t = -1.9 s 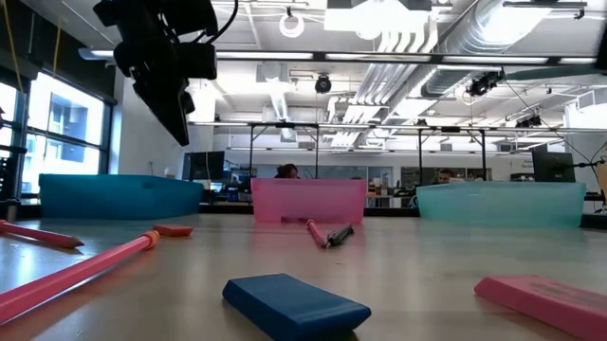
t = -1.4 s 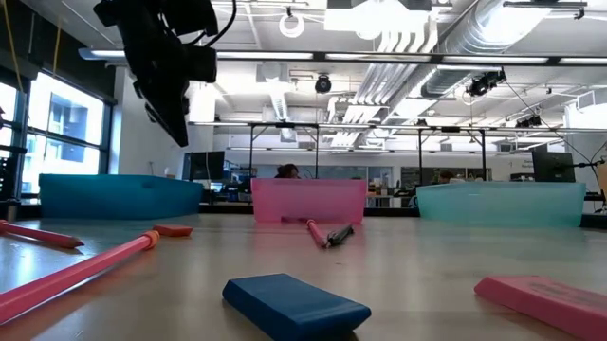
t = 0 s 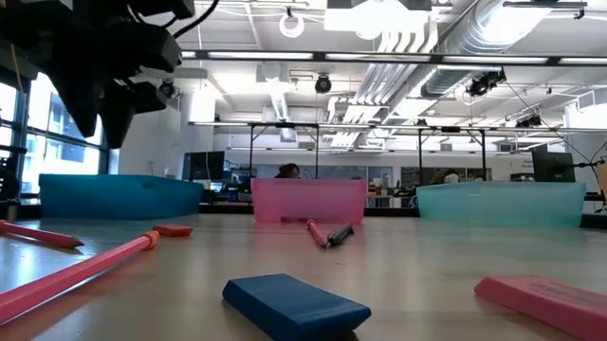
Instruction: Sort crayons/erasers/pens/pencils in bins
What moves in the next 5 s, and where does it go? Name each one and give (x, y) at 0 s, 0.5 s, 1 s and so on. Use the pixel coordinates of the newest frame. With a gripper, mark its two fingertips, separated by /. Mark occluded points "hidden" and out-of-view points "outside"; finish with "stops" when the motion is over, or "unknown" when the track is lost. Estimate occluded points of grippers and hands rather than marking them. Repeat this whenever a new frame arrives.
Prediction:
pink pencil with orange cap: (40, 235) (40, 235) (40, 235) (40, 235) (40, 235) (79, 231) (116, 165) (190, 93) (195, 99) (169, 128) (149, 156)
robot's left gripper: (117, 148)/(94, 138) (52, 176)/(11, 167) (39, 192)/outside (28, 220)/outside (23, 234)/outside (11, 235)/(4, 235) (25, 195)/(21, 195) (159, 121)/(158, 120) (171, 122)/(172, 122) (128, 145)/(129, 145) (112, 167)/(113, 167)
robot's right gripper: outside outside outside outside outside outside outside (597, 74)/(605, 80) (546, 86)/(555, 90) (526, 91)/(535, 95) (527, 92)/(535, 95)

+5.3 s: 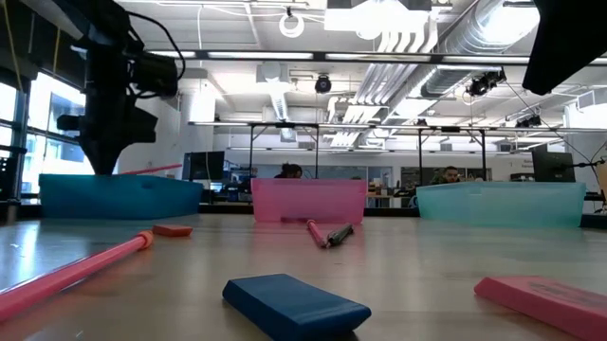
robot's left gripper: (102, 178)/(103, 178) (94, 193)/(96, 193) (94, 192)/(99, 194) (138, 143)/(142, 144) (142, 109)/(146, 106) (149, 92)/(151, 87) (146, 96)/(148, 93) stops
robot's right gripper: (528, 92)/(536, 96) (528, 92)/(536, 96) (492, 84)/(501, 91) (397, 49)/(407, 58) (328, 32)/(337, 43) (312, 36)/(320, 46) (322, 42)/(331, 51) (339, 104)/(352, 111) (335, 156)/(361, 163) (334, 192)/(360, 197) (338, 221)/(363, 224)

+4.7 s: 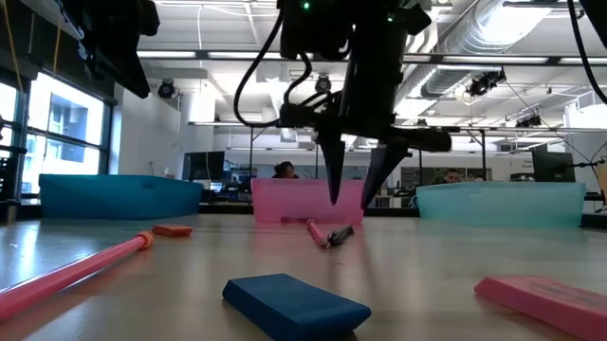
black pen: (340, 236) (340, 236) (357, 236) (403, 235) (428, 197) (471, 135) (527, 73) hidden hidden hidden hidden
robot's left gripper: (147, 97)/(149, 93) (147, 97)/(148, 93) (147, 97)/(148, 94) (147, 97)/(148, 94) (147, 97)/(148, 94) (148, 96)/(149, 93) (147, 96)/(148, 93) (149, 96)/(150, 92) (149, 95)/(150, 91) (171, 98)/(172, 87) (187, 108)/(176, 94)
robot's right gripper: (336, 203)/(361, 207) (339, 229)/(365, 232) (360, 233)/(376, 233) (378, 235)/(383, 235) (389, 206)/(392, 206) (405, 122)/(408, 122) (475, 75)/(476, 75) (565, 82)/(566, 82) outside outside outside

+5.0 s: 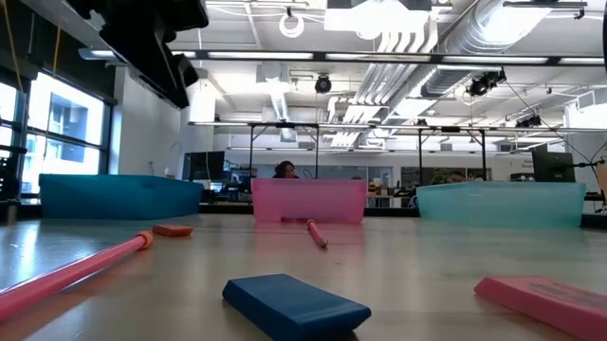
red-orange eraser: (172, 230) (172, 230) (172, 230) (172, 230) (172, 230) (173, 228) (176, 224) (268, 164) (317, 121) (323, 115) (329, 108)
robot's left gripper: (187, 108)/(176, 94) (202, 157)/(186, 150) (186, 209)/(166, 208) (187, 217)/(165, 219) (183, 239)/(157, 244) (174, 244)/(163, 246) (186, 222)/(180, 222) (270, 165)/(268, 164) (317, 124)/(317, 123) (329, 107)/(330, 105) (330, 105)/(332, 104)
robot's right gripper: outside outside outside outside outside outside outside (444, 39)/(458, 63) (368, 65)/(382, 83) (352, 78)/(365, 94) (327, 86)/(339, 103)

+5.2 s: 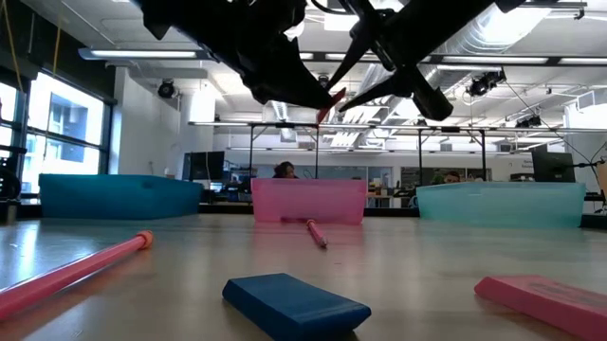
red-orange eraser: (331, 105) (331, 105) (355, 126) (420, 134) (465, 115) (482, 131) (465, 173) hidden hidden hidden hidden
robot's left gripper: (329, 107)/(331, 105) (329, 106)/(331, 105) (314, 122)/(317, 119) (288, 129)/(290, 127) (281, 136)/(290, 131) (283, 135)/(292, 130) (282, 136)/(293, 129) (278, 140)/(289, 132) (257, 153)/(268, 148) (206, 142)/(216, 139) (165, 125)/(173, 126)
robot's right gripper: (326, 93)/(338, 109) (331, 102)/(332, 104) (353, 123)/(353, 123) (418, 130)/(418, 130) (465, 110)/(465, 110) (482, 126)/(482, 126) (465, 166)/(465, 166) (465, 193)/(465, 193) (466, 196)/(473, 197) (465, 181)/(475, 182) (433, 129)/(443, 133)

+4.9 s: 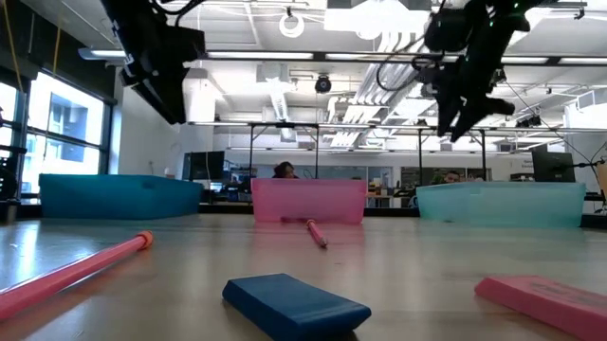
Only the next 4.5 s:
pink pencil with orange cap: (317, 234) (317, 234) (317, 234) (317, 234) (317, 234) (317, 234) (324, 234) (337, 233) (349, 233) (354, 233)
robot's left gripper: (175, 123)/(183, 123) (137, 132)/(144, 135) (131, 136)/(136, 140) (125, 139)/(131, 142) (135, 141)/(142, 142) (137, 141)/(143, 142) (137, 141)/(143, 142) (138, 141)/(144, 142) stops
robot's right gripper: (440, 137)/(451, 141) (385, 93)/(394, 102) (335, 64)/(346, 75) (315, 103)/(330, 110) (302, 159)/(320, 165) (304, 187)/(323, 191) (304, 204)/(322, 208) (300, 211)/(318, 216) (303, 232)/(321, 236) (323, 236)/(324, 237)

